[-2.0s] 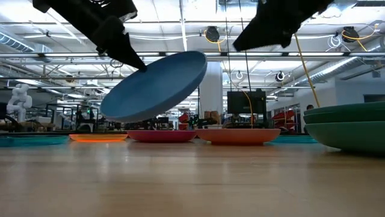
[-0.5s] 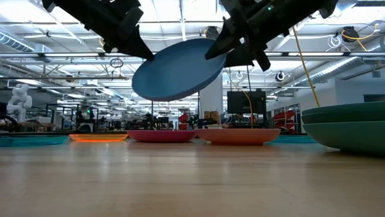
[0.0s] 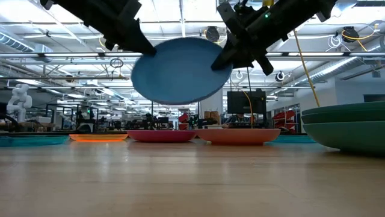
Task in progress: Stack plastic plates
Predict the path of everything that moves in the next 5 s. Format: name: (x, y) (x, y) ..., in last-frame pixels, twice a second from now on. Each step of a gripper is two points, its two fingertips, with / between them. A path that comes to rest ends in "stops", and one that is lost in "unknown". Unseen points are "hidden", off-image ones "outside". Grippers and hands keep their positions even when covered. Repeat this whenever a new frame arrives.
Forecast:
blue plastic plate: (182, 71) (179, 66) (260, 52) (332, 58) (365, 85) (368, 102) (368, 113) hidden hidden hidden hidden
robot's left gripper: (155, 53)/(156, 53) (155, 46)/(159, 43) (152, 38)/(155, 35) (152, 36)/(155, 33) (152, 37)/(155, 34) (151, 38)/(154, 35) (151, 38)/(153, 36) (150, 40)/(152, 38) (148, 42)/(150, 40) stops
robot's right gripper: (213, 64)/(214, 65) (213, 62)/(214, 63) (247, 55)/(248, 57) (347, 53)/(347, 54) (366, 65)/(368, 67) (359, 70)/(363, 74) (284, 56)/(287, 62) (251, 88)/(254, 92) (240, 110)/(238, 109) (242, 132)/(240, 128) (239, 138)/(239, 135)

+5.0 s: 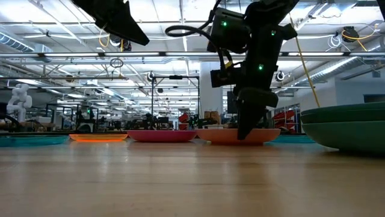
salmon plastic plate: (238, 136) (236, 132) (247, 98) (305, 83) (355, 73) (370, 84) hidden hidden hidden hidden hidden
robot's left gripper: (147, 44)/(149, 42) (147, 44)/(149, 42) (147, 44)/(149, 42) (147, 44)/(149, 42) (147, 44)/(149, 42) (147, 44)/(149, 42) (147, 44)/(149, 42) (147, 44)/(149, 42) (145, 45)/(147, 45) (133, 37)/(135, 38) (118, 14)/(119, 11)
robot's right gripper: (239, 138)/(239, 135) (237, 131)/(237, 131) (253, 92)/(253, 92) (307, 58)/(307, 58) outside outside outside (321, 66)/(320, 67) (244, 64)/(244, 64) (202, 55)/(202, 56) (168, 81)/(169, 81)

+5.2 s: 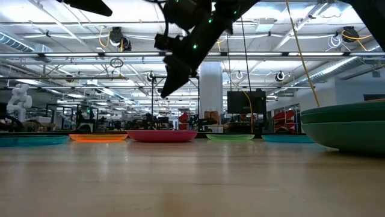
magenta plastic plate: (162, 136) (162, 136) (162, 136) (167, 135) (174, 115) (217, 68) (306, 39) (336, 31) (350, 47) (365, 69) (376, 74)
robot's right gripper: (163, 95)/(164, 95) (161, 125)/(165, 122) (162, 141)/(167, 136) (163, 138)/(164, 137) (164, 115)/(164, 115) (206, 55)/(206, 55) (302, 12)/(302, 12) outside (370, 16)/(369, 16) outside outside

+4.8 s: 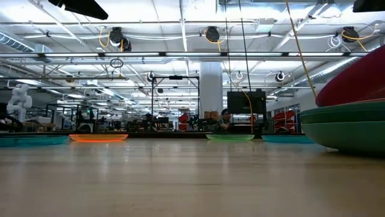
magenta plastic plate: (374, 81) (376, 87) (375, 108) stops
translucent orange plate: (99, 138) (99, 138) (99, 138) (99, 138) (99, 138) (99, 138) (99, 138) (99, 138) (99, 138) (102, 138) (108, 138)
robot's left gripper: (106, 18)/(109, 17) (106, 18)/(109, 16) (111, 15)/(115, 12) (118, 34)/(124, 29) (126, 78)/(133, 77) (129, 96)/(135, 97) (123, 109)/(129, 109) (115, 135)/(121, 137) (113, 138)/(120, 141) (114, 139)/(117, 140) (122, 134)/(123, 134)
robot's right gripper: outside outside (317, 30)/(309, 31) (272, 8)/(269, 5) (254, 31)/(252, 28) (237, 23)/(236, 23) (260, 26)/(260, 26) (265, 23)/(264, 23) stops

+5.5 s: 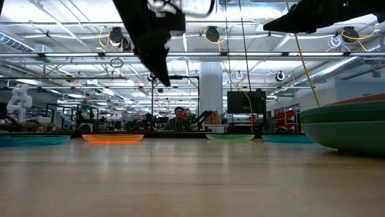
translucent orange plate: (113, 139) (113, 139) (113, 139) (113, 139) (113, 139) (113, 139) (113, 139) (112, 137) (112, 134) (120, 127) (165, 87)
robot's left gripper: (168, 87)/(168, 87) (170, 60)/(169, 60) (143, 55)/(142, 55) (111, 53)/(111, 53) (100, 56)/(100, 56) (100, 55)/(101, 55) stops
robot's right gripper: (265, 23)/(264, 23) (258, 22)/(258, 22) (217, 37)/(217, 37) (171, 55)/(171, 55) (150, 87)/(151, 87) (139, 114)/(145, 116) (141, 128)/(151, 131) (139, 135)/(149, 139) (142, 136)/(145, 137) (143, 124)/(143, 124) (174, 78)/(174, 78)

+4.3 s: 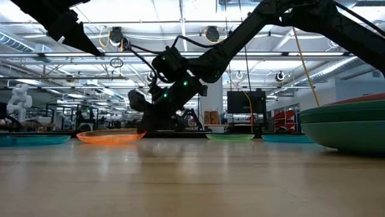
translucent orange plate: (111, 137) (134, 113) (211, 47) (306, 48) hidden hidden hidden hidden hidden hidden hidden
robot's left gripper: (101, 54)/(101, 55) (102, 53)/(103, 53) (103, 53)/(103, 53) (103, 53)/(103, 53) (102, 53)/(103, 53) (102, 53)/(103, 53) (104, 51)/(105, 51) (110, 44)/(111, 44) stops
robot's right gripper: (141, 130)/(141, 130) (156, 100)/(156, 100) (213, 48)/(214, 48) (297, 55)/(297, 55) (343, 67)/(343, 67) (349, 68)/(349, 72) (308, 54)/(309, 60) (282, 87)/(285, 89) (266, 104)/(272, 103) (270, 126)/(276, 122) (267, 139)/(273, 134)

